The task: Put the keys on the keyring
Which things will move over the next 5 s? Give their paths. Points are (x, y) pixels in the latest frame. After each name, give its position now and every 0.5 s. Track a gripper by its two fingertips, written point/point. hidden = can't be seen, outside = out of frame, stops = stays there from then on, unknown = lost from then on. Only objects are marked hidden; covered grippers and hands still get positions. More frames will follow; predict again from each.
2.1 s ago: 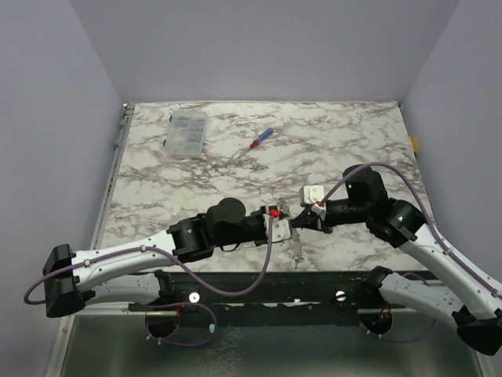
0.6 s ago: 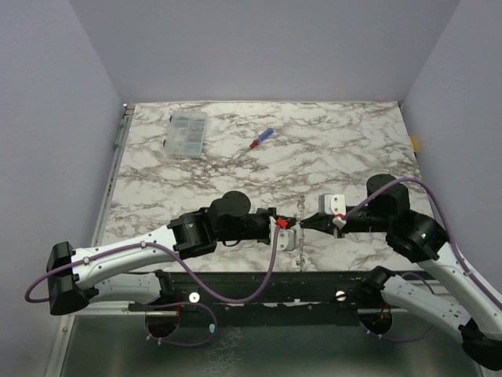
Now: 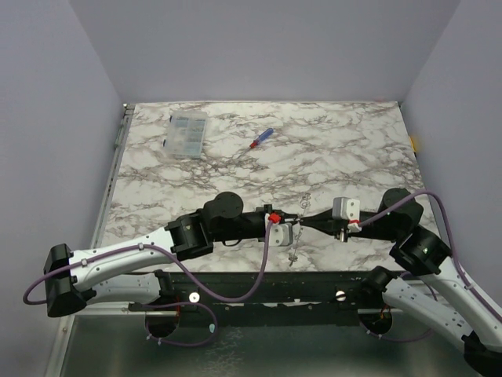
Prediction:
metal keyring plate: (299, 228) (299, 228) (300, 227) (297, 226) (294, 226) (292, 228) (290, 230) (289, 230) (289, 230) (290, 229) (290, 226)
key with white-label tag: (292, 262) (293, 263) (298, 266) (293, 264) (288, 263) (290, 266) (293, 269) (285, 267) (279, 266) stops
robot's left gripper: (298, 218)/(299, 221) (299, 213)/(300, 224) (299, 216)/(300, 224) (299, 214)/(299, 218) (296, 215)/(296, 216) (293, 215)/(293, 216) (290, 216)/(290, 217) (290, 217)/(290, 219) (291, 218)/(291, 219) (291, 215)/(291, 216) (291, 211)/(291, 213)
robot's right gripper: (300, 220)/(300, 220) (299, 220)/(299, 220) (298, 218)/(298, 218) (295, 219)/(295, 219) (293, 219)/(293, 218) (293, 220)/(294, 210) (295, 223)/(294, 209) (292, 226)/(291, 214) (291, 221)/(291, 221) (293, 217)/(293, 217) (293, 214)/(293, 214)

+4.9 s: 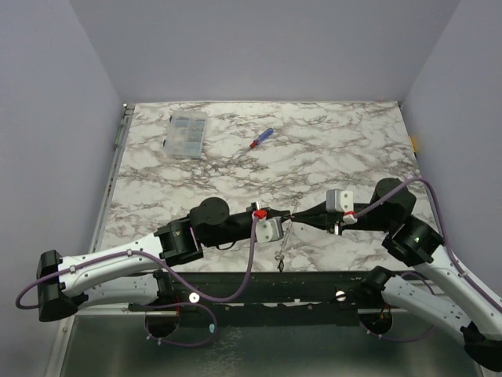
metal keyring plate: (289, 227) (291, 225) (292, 226) (294, 229) (291, 234) (292, 234) (293, 232) (296, 213) (298, 193) (296, 191) (293, 203)
key with white-label tag: (281, 265) (278, 263) (281, 266) (284, 268) (284, 274) (287, 273) (287, 271) (290, 253) (296, 229) (304, 230) (286, 242)
robot's left gripper: (290, 212)/(290, 214) (291, 208)/(292, 212) (291, 212)/(291, 213) (277, 212)/(278, 226) (286, 214)/(286, 223) (291, 220)/(290, 226) (293, 225)/(293, 225) (294, 205)/(294, 205) (298, 182)/(298, 182) (295, 181)/(295, 181) (290, 188)/(290, 188)
robot's right gripper: (292, 215)/(292, 215) (294, 212)/(294, 212) (298, 210)/(298, 210) (298, 220)/(298, 220) (294, 226)/(294, 226) (294, 226)/(294, 226) (295, 223)/(295, 223) (298, 200)/(298, 200) (298, 173)/(298, 173) (298, 173)/(298, 173) (296, 185)/(296, 185)

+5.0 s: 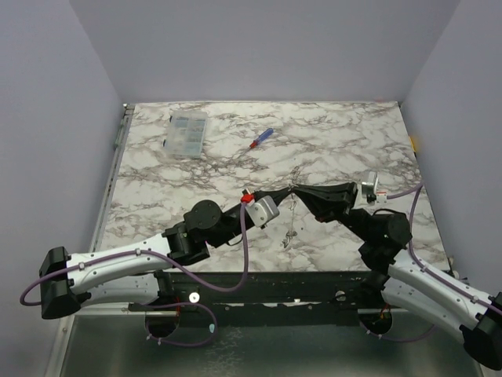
metal keyring plate: (293, 203) (290, 203) (294, 206) (292, 207) (293, 216) (293, 221) (294, 227) (294, 231) stops
key with white-label tag: (286, 242) (274, 239) (290, 243) (293, 246) (284, 257) (286, 264) (288, 271) (288, 275) (286, 274) (282, 275) (275, 269)
robot's left gripper: (290, 188)/(290, 188) (289, 193)/(289, 193) (291, 195)/(291, 195) (291, 203)/(291, 203) (289, 206)/(290, 212) (286, 206)/(291, 221) (288, 214)/(293, 231) (288, 215)/(292, 233) (293, 222)/(295, 236) (296, 230)/(296, 230) (290, 231)/(290, 231)
robot's right gripper: (296, 185)/(296, 185) (293, 187)/(293, 187) (292, 186)/(292, 186) (293, 195)/(293, 195) (296, 204)/(296, 204) (298, 208)/(298, 208) (298, 215)/(298, 215) (295, 222)/(295, 222) stops

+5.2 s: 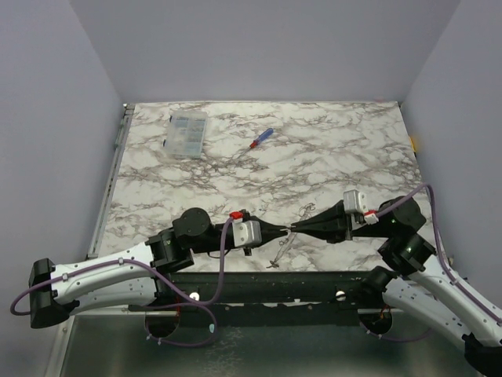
metal keyring plate: (292, 235) (290, 236) (289, 234) (285, 229) (282, 225) (283, 210) (287, 184) (285, 181) (276, 197) (272, 206) (275, 202)
key with white-label tag: (271, 266) (282, 275) (296, 273) (299, 256) (301, 239) (302, 222) (304, 200) (306, 197) (305, 209) (305, 217) (307, 216)
robot's left gripper: (288, 231)/(288, 231) (285, 231)/(285, 231) (283, 230)/(283, 230) (278, 221)/(278, 221) (280, 214)/(280, 214) (280, 207)/(280, 207) (285, 167)/(285, 167) (270, 197)/(270, 197) (258, 218)/(258, 218) (249, 207)/(267, 225) (227, 181)/(253, 193)
robot's right gripper: (291, 225)/(291, 225) (292, 221)/(292, 221) (290, 223)/(291, 219) (293, 230)/(294, 211) (293, 225)/(300, 197) (297, 209)/(312, 186) (300, 203)/(318, 183) (302, 204)/(320, 185) (299, 204)/(317, 185) (299, 204)/(318, 184) (301, 189)/(326, 177)

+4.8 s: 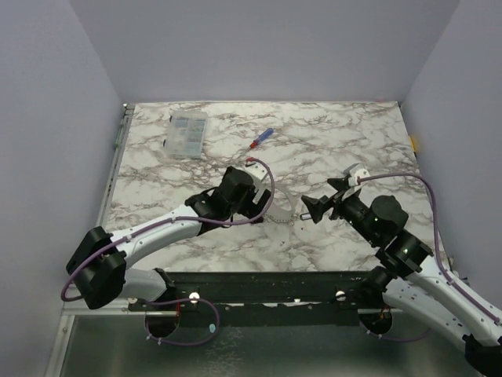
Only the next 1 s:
robot's left gripper: (236, 189)/(259, 204) (207, 175)/(236, 182) (184, 178)/(214, 177)
robot's right gripper: (303, 195)/(327, 179) (294, 174)/(320, 169) (282, 171)/(306, 169)

